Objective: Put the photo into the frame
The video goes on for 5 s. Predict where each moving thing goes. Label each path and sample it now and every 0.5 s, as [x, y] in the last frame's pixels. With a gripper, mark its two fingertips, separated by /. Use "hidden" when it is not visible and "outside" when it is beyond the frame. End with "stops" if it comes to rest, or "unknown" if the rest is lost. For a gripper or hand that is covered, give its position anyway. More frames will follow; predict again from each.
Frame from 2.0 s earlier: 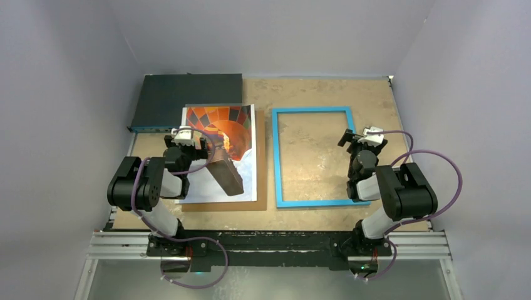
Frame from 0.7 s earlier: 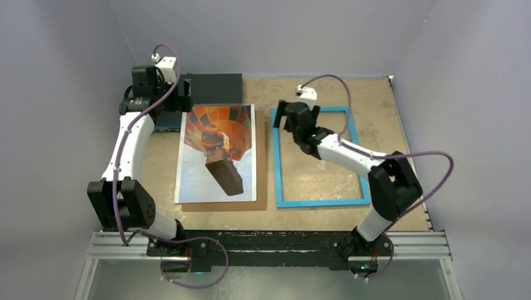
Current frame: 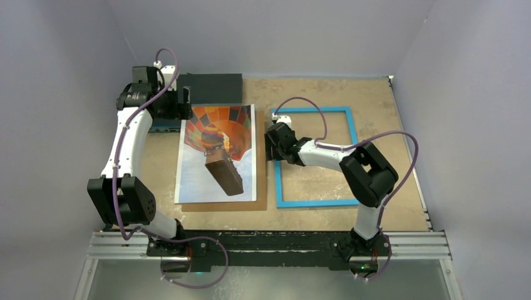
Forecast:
blue and wood picture frame: [317, 155] [315, 148] [310, 129] [304, 114] [294, 113] [296, 122] [299, 130] [303, 136] [310, 138] [317, 141] [315, 143]
robot's left gripper: [169, 114]/[192, 115] [170, 111]/[193, 112] [187, 119]/[209, 121] [209, 125]/[229, 125] [241, 126]/[260, 129] [262, 135]/[281, 144] [273, 136]/[290, 149] [272, 137]/[287, 151] [272, 138]/[288, 151] [267, 138]/[283, 150] [257, 125]/[274, 135]
robot's right gripper: [270, 154]/[284, 152] [275, 155]/[278, 154] [276, 132]/[280, 132] [278, 96]/[281, 97] [278, 86]/[279, 89] [286, 103]/[285, 106] [302, 102]/[301, 105] [317, 103]/[316, 113] [339, 101]/[345, 109] [348, 114]/[352, 117] [353, 127]/[357, 129]

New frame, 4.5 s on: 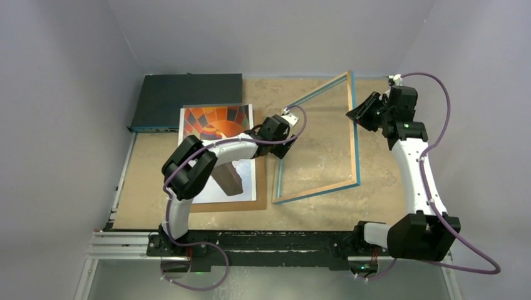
blue and wood picture frame: [318, 141] [315, 143] [312, 146] [310, 148] stops
hot-air balloon photo: [216, 152] [214, 152] [213, 152] [212, 152] [212, 152] [212, 152] [212, 152] [212, 152] [208, 154] [205, 155] [203, 156]
brown backing board: [225, 159] [223, 159] [221, 159] [220, 159] [220, 159] [220, 159] [220, 159] [220, 159] [217, 160] [213, 161] [212, 162]
clear plastic sheet: [216, 151] [214, 151] [213, 151] [212, 151] [212, 151] [212, 151] [212, 151] [212, 151] [208, 152] [205, 153] [203, 154]
robot's left gripper: [267, 138]/[282, 150] [256, 123]/[274, 134] [252, 119]/[269, 130] [239, 116]/[257, 126] [222, 111]/[241, 120] [179, 106]/[203, 112] [147, 120]/[169, 122] [146, 141]/[159, 143] [144, 143]/[157, 144] [139, 147]/[151, 148] [146, 156]/[154, 156]
robot's right gripper: [349, 115]/[352, 117] [353, 128]/[357, 130] [350, 130]/[354, 130] [349, 138]/[351, 137] [344, 138]/[356, 135] [329, 90]/[350, 96] [260, 142]/[276, 139] [246, 154]/[263, 151] [240, 157]/[258, 152] [234, 159]/[252, 155] [237, 125]/[254, 124]

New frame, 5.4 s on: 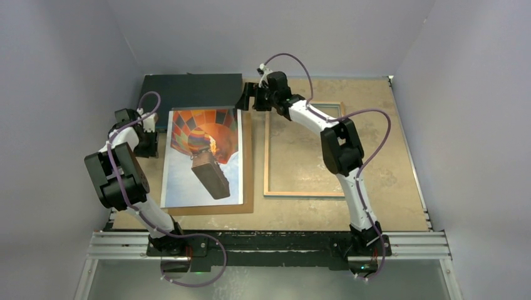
robot's left gripper: [149, 156]/[157, 156] [152, 156]/[158, 156] [153, 156]/[158, 156] [155, 157]/[158, 156] [159, 157]/[161, 157] [160, 156]/[161, 156] [161, 156]/[162, 156] [160, 157]/[161, 157] [158, 161]/[159, 161] [159, 163]/[160, 163] [163, 157]/[163, 157]
robot's right gripper: [236, 107]/[252, 107] [235, 113]/[249, 113] [232, 108]/[244, 108] [233, 112]/[241, 112] [234, 113]/[239, 115] [235, 115]/[238, 116] [229, 118]/[235, 119] [241, 114]/[251, 114] [247, 154]/[258, 153] [244, 176]/[255, 174] [237, 175]/[247, 173]

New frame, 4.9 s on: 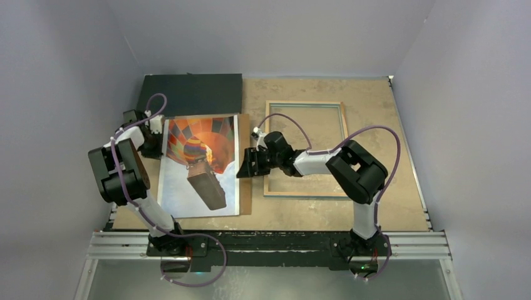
robot's left gripper: [162, 158]/[162, 158] [163, 147]/[164, 147] [164, 148]/[164, 148] [169, 149]/[170, 149] [169, 148]/[170, 148] [169, 138]/[170, 138] [171, 141]/[172, 141] [164, 151]/[164, 151] [165, 170]/[166, 170] [163, 172]/[164, 172] [160, 182]/[161, 182]
robot's right gripper: [237, 175]/[248, 174] [231, 171]/[243, 170] [242, 141]/[255, 143] [240, 158]/[253, 159] [235, 162]/[248, 164] [224, 151]/[238, 155] [239, 150]/[256, 152] [240, 175]/[254, 174] [241, 215]/[254, 211] [236, 221]/[248, 218] [232, 217]/[245, 214]

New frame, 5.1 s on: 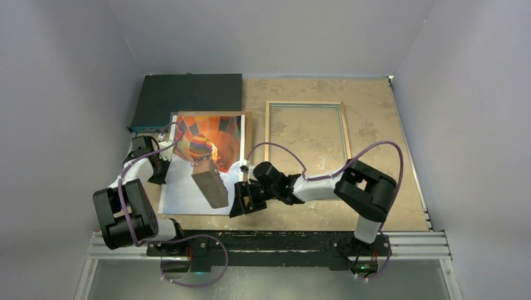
hot-air balloon photo: [204, 163] [203, 160] [201, 154] [199, 149] [198, 145] [199, 144] [203, 145] [207, 148] stops
clear plastic sheet: [204, 161] [203, 157] [201, 152] [199, 147] [198, 143] [199, 142] [202, 142] [206, 145] stops
robot's left gripper: [160, 182]/[161, 182] [159, 179]/[160, 179] [158, 176]/[159, 176] [158, 176]/[159, 176] [158, 176]/[159, 176] [160, 178]/[161, 178] [153, 177]/[154, 177] [150, 174]/[151, 175] [155, 164]/[156, 164] [172, 160]/[173, 160] [181, 164]/[182, 164]
robot's right gripper: [231, 215]/[244, 212] [229, 205]/[241, 203] [229, 194]/[238, 195] [227, 186]/[235, 187] [218, 175]/[224, 175] [218, 166]/[225, 167] [226, 165]/[232, 167] [234, 166]/[241, 168] [237, 162]/[244, 164] stops

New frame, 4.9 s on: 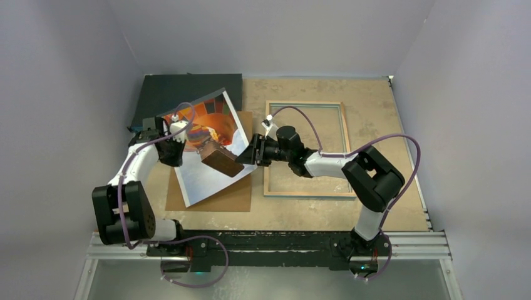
hot-air balloon photo: [207, 147] [207, 147] [207, 147] [207, 147] [207, 145] [210, 137] [210, 147] [210, 163] [209, 174] [209, 179] [209, 179]
clear plastic sheet: [207, 144] [207, 144] [207, 144] [207, 144] [208, 142] [213, 134] [223, 129] [246, 130] [278, 142] [298, 150] [305, 149]
robot's left gripper: [181, 163]/[182, 163] [177, 167]/[177, 167] [170, 167]/[170, 168] [168, 169]/[168, 170] [167, 169]/[168, 170] [166, 169]/[167, 170] [166, 167]/[167, 167] [166, 167]/[167, 167] [166, 164]/[167, 164] [216, 139]/[219, 142] [238, 157]/[239, 159]
robot's right gripper: [236, 160]/[245, 161] [238, 159]/[247, 161] [247, 157]/[252, 159] [252, 155]/[256, 157] [254, 156]/[254, 156] [255, 143]/[255, 143] [262, 127]/[262, 127] [298, 105]/[298, 105] [330, 130]/[330, 130] [339, 153]/[339, 153] [325, 167]/[343, 179]

